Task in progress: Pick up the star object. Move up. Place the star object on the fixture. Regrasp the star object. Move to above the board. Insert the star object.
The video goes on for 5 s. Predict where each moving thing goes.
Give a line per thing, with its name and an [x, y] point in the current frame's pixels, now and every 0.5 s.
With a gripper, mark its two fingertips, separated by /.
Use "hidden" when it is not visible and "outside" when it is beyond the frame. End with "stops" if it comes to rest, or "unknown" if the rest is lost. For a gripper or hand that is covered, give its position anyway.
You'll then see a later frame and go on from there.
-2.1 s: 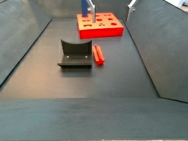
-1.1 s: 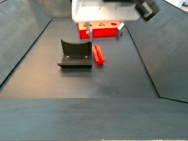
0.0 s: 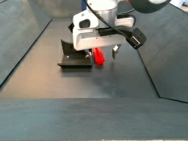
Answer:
red star-shaped peg: [98, 55] [102, 53] [105, 51] [106, 49] [106, 46] [106, 39] [108, 29] [106, 21] [104, 14] [95, 13] [85, 15]
gripper: [93, 62]/[112, 58] [101, 61]/[121, 58] [106, 60]/[114, 58] [106, 56]/[114, 54] [106, 55]/[114, 53] [106, 46]/[115, 44] [107, 34]/[116, 32] [109, 18]/[119, 17] [101, 17]/[112, 17] [89, 19]/[100, 19] [80, 20]/[90, 20]

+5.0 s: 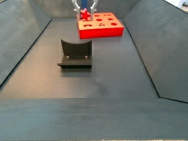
red star-shaped peg: [85, 15] [77, 10] [74, 8] [75, 15] hidden hidden hidden hidden [73, 50] stops
gripper: [80, 20]/[90, 20] [71, 17]/[83, 17] [69, 19]/[81, 18] [70, 24]/[82, 24] [71, 42]/[82, 42] [71, 56]/[81, 56] [65, 58]/[85, 58] [62, 46]/[84, 45] [60, 30]/[84, 29] [61, 6]/[86, 4] [62, 6]/[86, 3]

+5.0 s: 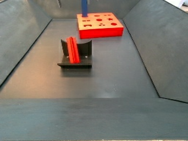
red star-shaped peg: [73, 50] [73, 50] [73, 50] [73, 50] [73, 50] [73, 50] [73, 50] [74, 49] [76, 45] [77, 42] [79, 25]
gripper: [62, 6]/[86, 3] [61, 6]/[86, 4] [61, 5]/[87, 4] [61, 4]/[88, 3] [61, 5]/[88, 3] [65, 24]/[89, 22] [66, 38]/[89, 37] [67, 48]/[88, 46] [71, 48]/[84, 47] [73, 39]/[83, 38] [74, 24]/[85, 22]

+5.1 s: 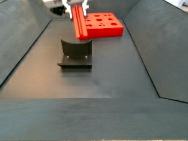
red star-shaped peg: [79, 22] [81, 8] [84, 0] hidden hidden hidden [112, 0] [112, 2] [111, 5] [110, 9] [111, 11]
gripper: [74, 20]/[85, 18] outside outside outside outside outside outside outside [108, 1]/[114, 2] [107, 6]/[113, 7] [108, 6]/[114, 7]

